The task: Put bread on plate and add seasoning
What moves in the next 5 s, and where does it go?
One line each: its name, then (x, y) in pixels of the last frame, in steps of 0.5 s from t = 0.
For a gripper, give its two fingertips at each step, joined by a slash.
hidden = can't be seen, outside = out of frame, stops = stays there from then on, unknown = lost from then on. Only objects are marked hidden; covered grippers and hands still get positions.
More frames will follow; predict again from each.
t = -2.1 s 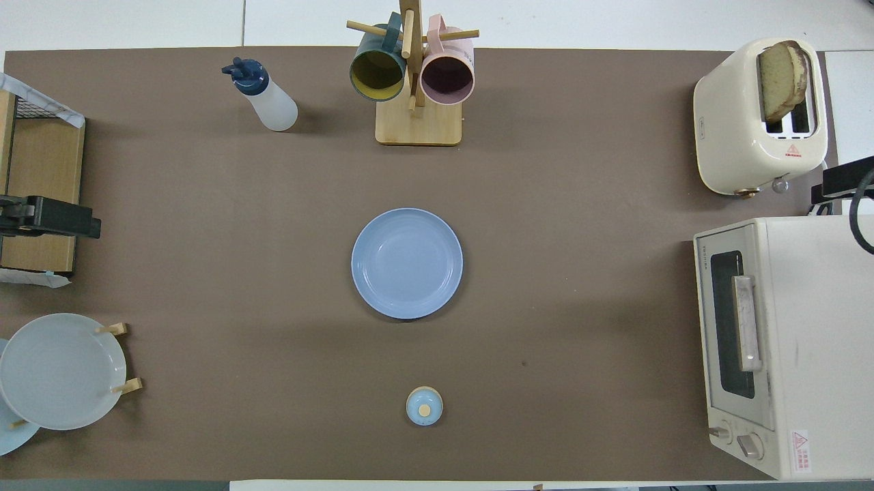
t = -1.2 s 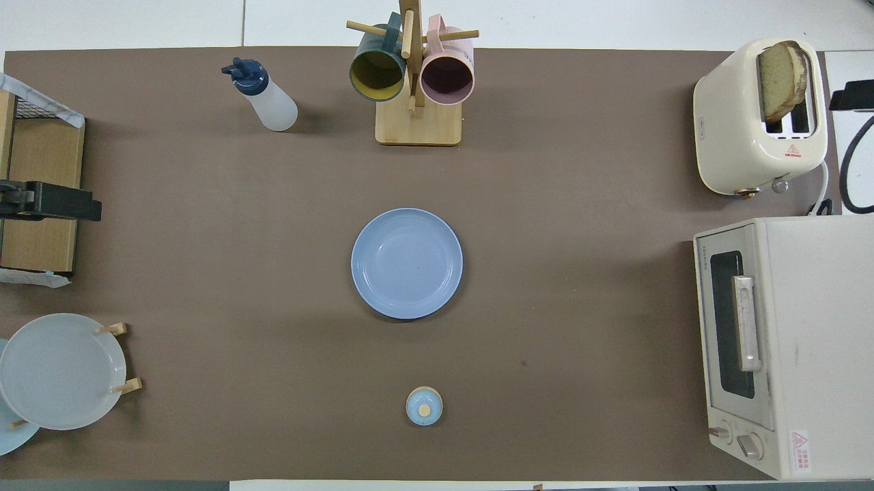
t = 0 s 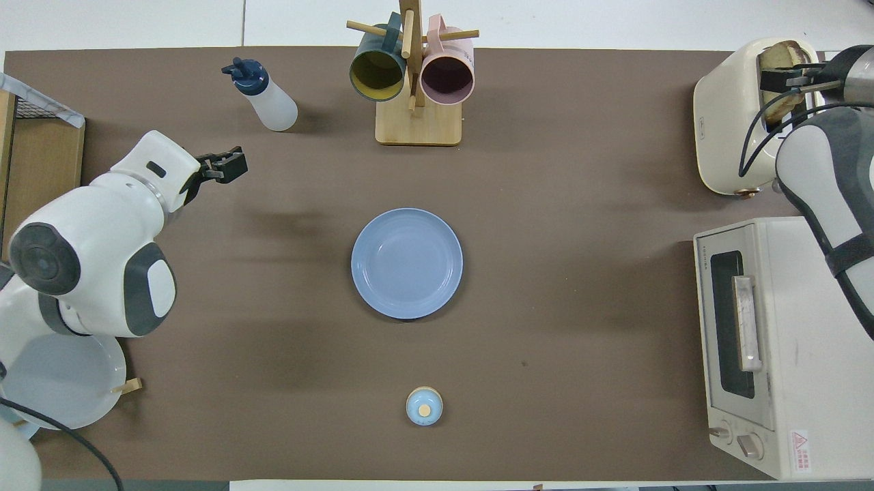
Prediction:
slice of bread: (781, 83) (779, 80) (687, 115) (473, 207) (415, 242) (402, 264) (422, 276) (430, 276) stops
seasoning bottle with blue cap: (265, 97) (265, 97) (265, 97) (265, 97) (265, 97) (265, 97) (265, 96) (260, 94) (231, 96) (208, 140) (216, 227)
robot's left gripper: (235, 149)/(183, 150) (274, 148)/(226, 150) (285, 118)/(236, 120) (287, 104)/(237, 106) (287, 104)/(238, 105) (291, 96)/(242, 98) (284, 97)/(250, 98) (281, 96)/(255, 97) (238, 91)/(213, 92) (200, 148)/(174, 135) (206, 251)/(191, 224)
robot's right gripper: (826, 67)/(767, 74) (808, 56)/(800, 59) (712, 80)/(705, 84) (487, 187)/(481, 187) (398, 228)/(393, 228) (412, 255)/(408, 255) (441, 267)/(437, 267) (456, 269)/(425, 268) (479, 243)/(424, 237) (472, 233)/(412, 229) (459, 265)/(388, 245)

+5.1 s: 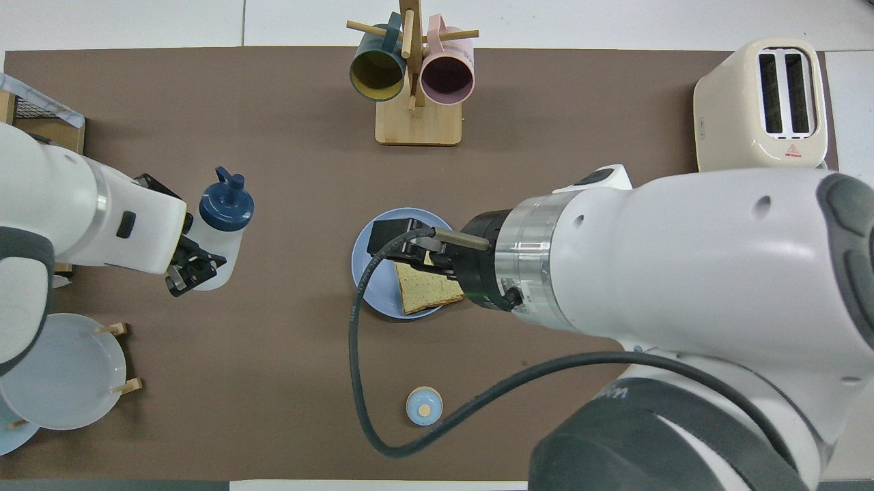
seasoning bottle with blue cap: (217, 237) (278, 301) (286, 314) (287, 316) (287, 316) (285, 315) (282, 313) (279, 314) (261, 282) (248, 262) (264, 270)
robot's left gripper: (216, 259)/(202, 231) (270, 322)/(265, 291) (274, 335)/(269, 304) (274, 337)/(271, 305) (274, 337)/(271, 305) (274, 336)/(270, 304) (274, 333)/(271, 301) (273, 335)/(269, 303) (263, 307)/(254, 276) (252, 278)/(238, 250) (267, 290)/(256, 261)
robot's right gripper: (451, 269)/(382, 249) (353, 284)/(320, 276) (354, 265)/(328, 259) (344, 286)/(318, 281) (343, 296)/(317, 293) (334, 294)/(325, 292) (318, 251)/(313, 249) (379, 244)/(350, 229) (649, 202)/(585, 187) outside/(798, 222) outside/(825, 229)

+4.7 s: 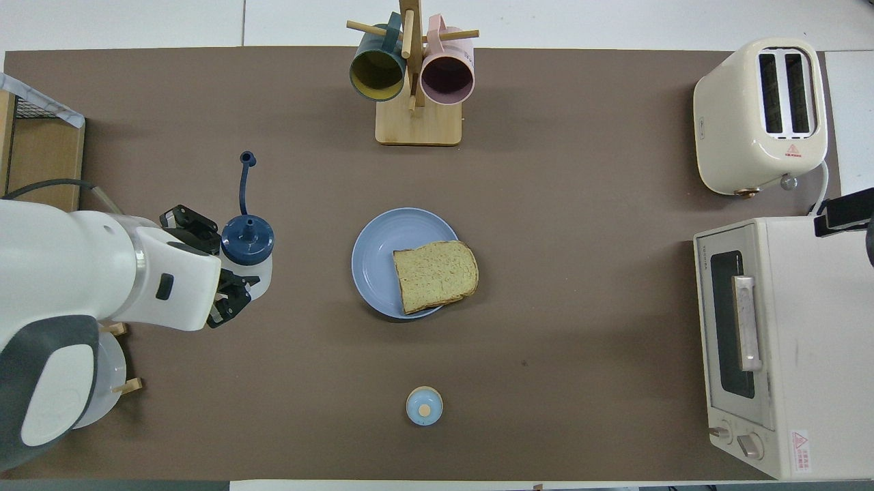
seasoning bottle with blue cap: (246, 256) (282, 282) (329, 282) (344, 271) (366, 260) (339, 244) (336, 235) (374, 265) (340, 241) (319, 228) (292, 178)
robot's left gripper: (250, 277)/(236, 249) (282, 298)/(274, 269) (322, 296)/(320, 269) (329, 280)/(333, 254) (357, 267)/(367, 242) (326, 251)/(337, 227) (320, 238)/(331, 213) (365, 271)/(377, 247) (317, 240)/(326, 215) (307, 242)/(305, 217) (271, 200)/(248, 180)

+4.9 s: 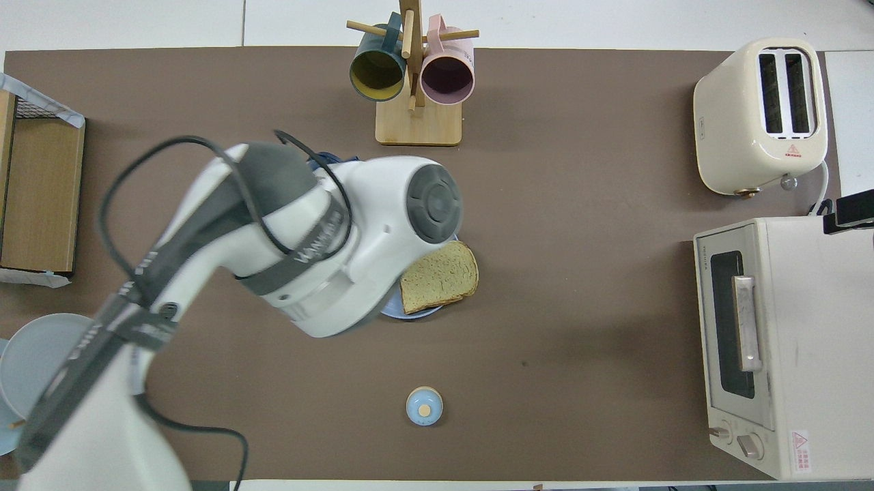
seasoning bottle with blue cap: (306, 191) (237, 127) (212, 80) (246, 80) (265, 84) (270, 87) stops
robot's left gripper: (283, 211)/(263, 190) (248, 136)/(218, 125) (228, 82)/(200, 80) (260, 82)/(237, 81) (280, 87)/(258, 84) (282, 92)/(262, 89) (289, 97)/(256, 91) (295, 105)/(248, 97) (271, 114)/(219, 105) (222, 141)/(161, 130) (105, 199)/(29, 179)

